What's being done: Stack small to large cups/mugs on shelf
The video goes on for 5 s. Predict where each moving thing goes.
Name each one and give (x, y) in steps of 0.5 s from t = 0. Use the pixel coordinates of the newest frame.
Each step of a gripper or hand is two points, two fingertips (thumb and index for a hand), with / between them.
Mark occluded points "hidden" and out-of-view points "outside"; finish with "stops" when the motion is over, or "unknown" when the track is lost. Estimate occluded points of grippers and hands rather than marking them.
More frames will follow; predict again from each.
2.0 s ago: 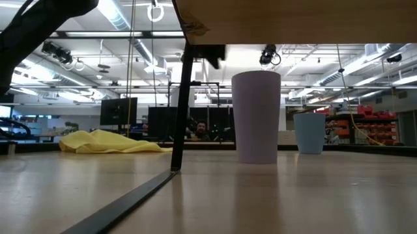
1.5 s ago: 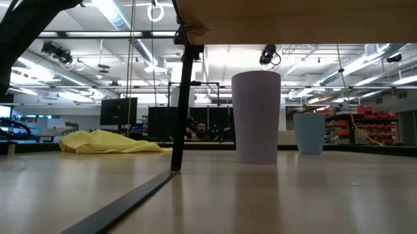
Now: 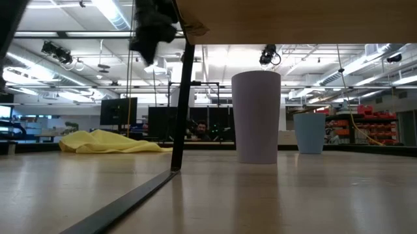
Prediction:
robot's left gripper: (151, 66)/(154, 64) (95, 68)/(99, 64) (66, 89)/(69, 84) (83, 83)/(86, 76) (83, 83)/(87, 76) (87, 84)/(90, 78) (88, 84)/(92, 79) stops
robot's right gripper: (258, 30)/(263, 36) (267, 55)/(271, 60) (264, 69)/(269, 75) (267, 86)/(272, 91) (263, 97)/(268, 101) (264, 91)/(265, 92) outside outside outside outside outside

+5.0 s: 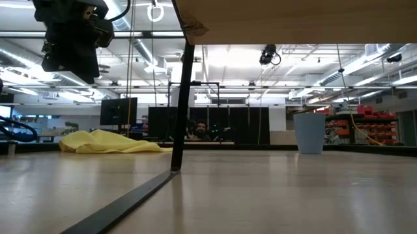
robot's right gripper: outside outside outside outside outside outside outside outside outside outside (317, 50)/(322, 52)

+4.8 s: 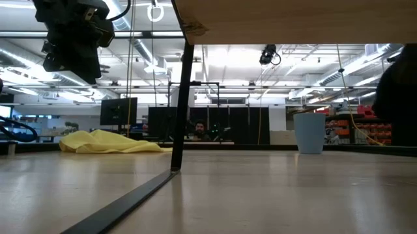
small blue cup: (309, 133) (309, 133) (309, 133) (309, 133) (309, 133) (310, 133) (301, 117) (278, 76) (255, 35) hidden hidden
robot's right gripper: (307, 22)/(312, 24) (338, 85)/(344, 85) (320, 111)/(327, 112) (322, 109)/(330, 110) (325, 116)/(333, 117) (326, 122)/(335, 123) (330, 124)/(332, 124) (320, 115)/(320, 115) (275, 32)/(275, 32) outside outside

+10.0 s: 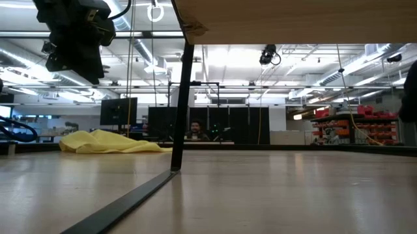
human hand: outside outside outside outside outside outside (389, 106)/(383, 107) (393, 87)/(389, 85) outside outside outside
robot's left gripper: (96, 84)/(100, 79) (96, 84)/(100, 79) (96, 84)/(100, 79) (96, 84)/(100, 79) (100, 82)/(104, 76) outside outside outside outside outside outside

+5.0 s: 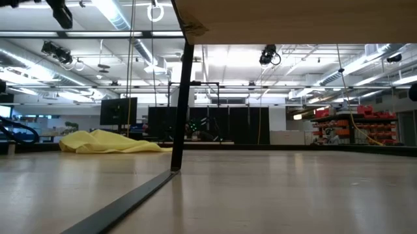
robot's left gripper: outside (102, 7)/outside (104, 17)/(99, 7) (106, 47)/(102, 39) (104, 65)/(99, 60) (105, 63)/(100, 58) stops
robot's right gripper: outside outside outside outside outside/(387, 10) (407, 10)/(388, 22) stops

